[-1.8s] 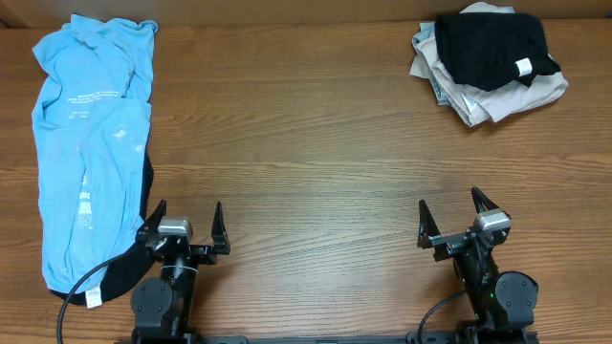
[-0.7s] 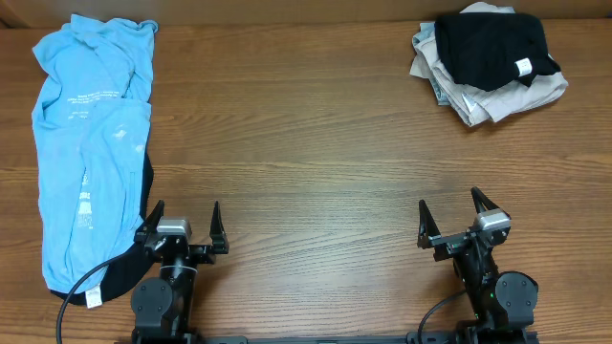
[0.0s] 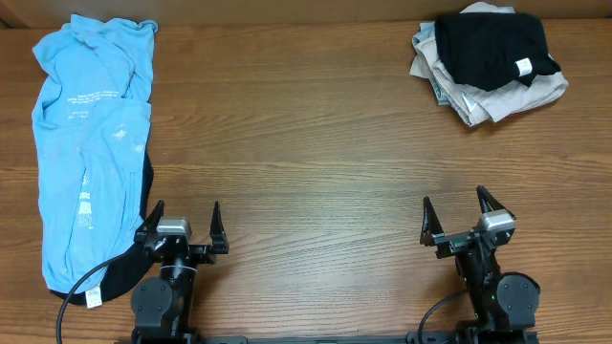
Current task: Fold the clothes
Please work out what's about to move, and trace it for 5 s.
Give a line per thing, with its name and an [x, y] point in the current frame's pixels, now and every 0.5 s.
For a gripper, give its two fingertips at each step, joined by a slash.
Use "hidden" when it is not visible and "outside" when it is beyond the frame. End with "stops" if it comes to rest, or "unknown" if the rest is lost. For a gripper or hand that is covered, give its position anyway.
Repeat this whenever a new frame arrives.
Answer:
robot's left gripper: [164, 201]/[215, 202] [156, 196]/[209, 195] [128, 196]/[187, 190] [105, 191]/[170, 183] [137, 120]/[199, 122] [156, 115]/[205, 116] [60, 131]/[106, 117] [78, 138]/[108, 131] [87, 141]/[106, 137] [81, 146]/[101, 141] [98, 154]/[100, 154]
robot's right gripper: [426, 198]/[477, 187] [429, 195]/[482, 183] [440, 189]/[497, 177] [443, 121]/[502, 104] [421, 68]/[473, 59] [405, 82]/[447, 80] [382, 98]/[420, 95] [377, 105]/[411, 103] [378, 105]/[411, 102] [378, 107]/[411, 104] [382, 111]/[415, 109]

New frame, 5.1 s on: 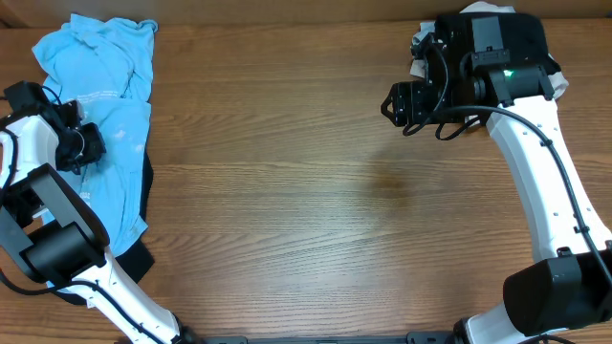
light blue printed T-shirt: [93, 146] [110, 142] [194, 132] [259, 125] [264, 124] [264, 124] [264, 124] [264, 124] [261, 125] stops
black garment with white logo: [102, 218] [105, 216] [116, 205] [122, 199] [122, 199] [122, 199] [122, 199] [119, 199] [93, 195] [73, 192] [73, 194]
robot's left gripper: [100, 155]/[100, 155] [155, 122]/[156, 122] [298, 126]/[298, 126] [363, 58]/[403, 69] [210, 93]/[255, 82] [164, 164]/[209, 153] [158, 178]/[199, 171] [140, 172]/[183, 168] [74, 193]/[116, 175] [77, 154]/[121, 134] [151, 104]/[197, 93]
robot's right gripper: [383, 111]/[415, 109] [403, 108]/[428, 109] [480, 111]/[505, 121] [483, 96]/[516, 111] [389, 134]/[422, 138] [379, 141]/[412, 145] [380, 141]/[413, 146] [385, 141]/[421, 146] [385, 136]/[422, 141] [381, 136]/[418, 141] [335, 173]/[369, 171]

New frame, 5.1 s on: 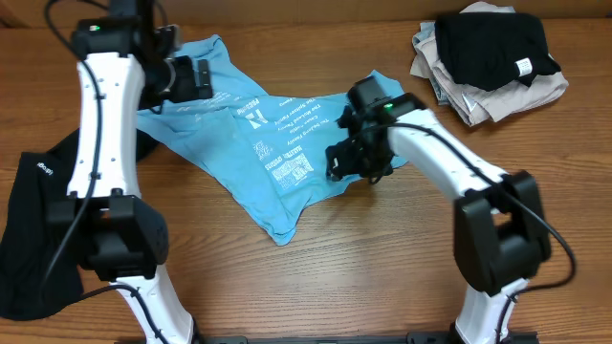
light blue printed T-shirt: [259, 125] [267, 127] [303, 137] [326, 142] [326, 142] [326, 142] [333, 148] [348, 154] stops
robot's left gripper: [167, 100]/[213, 91] [172, 99]/[220, 93] [165, 103]/[213, 98] [164, 104]/[213, 99] [150, 112]/[199, 105] [147, 114]/[196, 107] [153, 117]/[202, 109] [169, 151]/[214, 142] [183, 165]/[208, 153] [177, 149]/[195, 138] [183, 154]/[183, 154]
robot's right gripper: [329, 178]/[361, 174] [350, 184]/[382, 179] [430, 187]/[470, 192] [455, 140]/[493, 156] [362, 153]/[401, 156] [348, 204]/[384, 203] [395, 208]/[431, 218] [433, 202]/[468, 218] [437, 158]/[475, 171] [421, 162]/[459, 171] [418, 163]/[455, 171]

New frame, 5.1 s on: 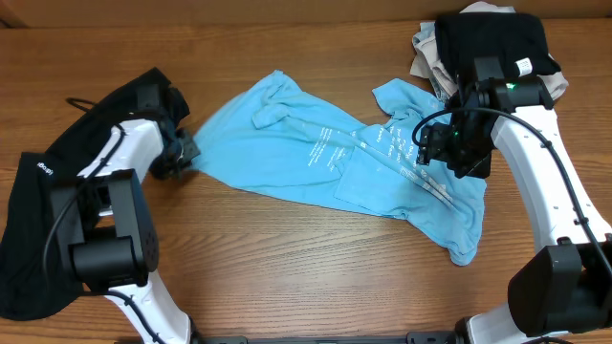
light blue printed T-shirt: [350, 156] [340, 165] [336, 166] [336, 166] [336, 166] [336, 166] [339, 156] [344, 151] [341, 153] [338, 153] [335, 154]
robot's left gripper: [181, 161]/[181, 161] [135, 123]/[136, 123] [134, 120]/[134, 120] [135, 121]/[135, 121] [135, 120]/[135, 120] [135, 120]/[135, 120] [135, 121]/[135, 120] [130, 123]/[130, 123] [131, 124]/[132, 124] [123, 127]/[123, 127] [125, 126]/[125, 126]
robot's right gripper: [418, 163]/[454, 171] [393, 178]/[427, 183] [311, 200]/[341, 186] [308, 213]/[333, 195] [311, 219]/[329, 203] [323, 201]/[332, 195] [337, 188]/[337, 188] [406, 139]/[406, 139] [407, 177]/[408, 177] [426, 151]/[427, 151] [337, 161]/[364, 153]

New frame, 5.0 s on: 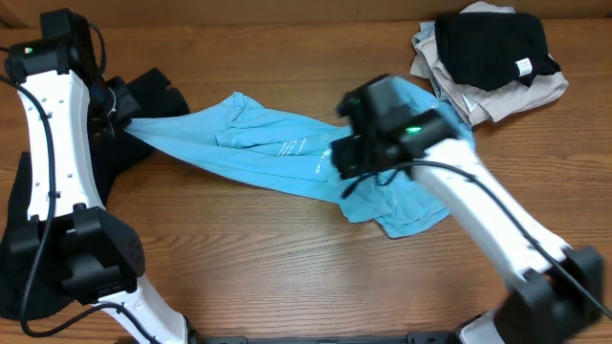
light blue printed T-shirt: [335, 154] [335, 154] [335, 154] [335, 154] [335, 154] [336, 148] [332, 132] [314, 133] [299, 142] stops
robot's left gripper: [125, 126]/[125, 126] [125, 126]/[125, 126] [125, 126]/[125, 126] [125, 126]/[125, 126] [125, 126]/[125, 126] [125, 126]/[125, 126] [108, 105]/[108, 105] [66, 90]/[66, 90] [67, 80]/[67, 80] [79, 88]/[79, 88] [93, 96]/[93, 96]
robot's right gripper: [332, 164]/[359, 154] [321, 190]/[343, 178] [344, 170]/[361, 162] [325, 179]/[343, 170] [329, 176]/[341, 170] [352, 173]/[352, 173] [417, 99]/[417, 99] [478, 99]/[478, 99] [379, 102]/[408, 96] [342, 118]/[368, 114] [346, 124]/[367, 122]

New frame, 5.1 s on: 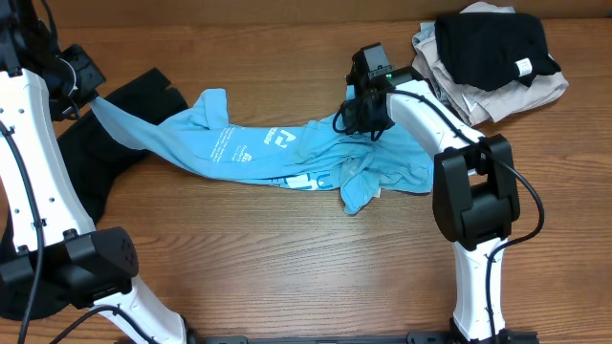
light blue printed T-shirt: [296, 145] [296, 145] [300, 138] [301, 110] [292, 86] [280, 64] [268, 43] [269, 68] [270, 93] [271, 118] [274, 146]
robot's left gripper: [93, 95]/[93, 95] [90, 92]/[91, 92] [84, 87]/[84, 87] [28, 61]/[28, 61] outside [29, 22]/[29, 22] outside outside [62, 67]/[62, 67] [86, 159]/[87, 159] [124, 239]/[124, 238]
robot's right gripper: [346, 127]/[366, 124] [356, 124]/[356, 124] [373, 80]/[373, 80] [513, 49]/[513, 49] outside outside outside outside [468, 53]/[468, 53] [461, 135]/[461, 135] [453, 229]/[454, 229]

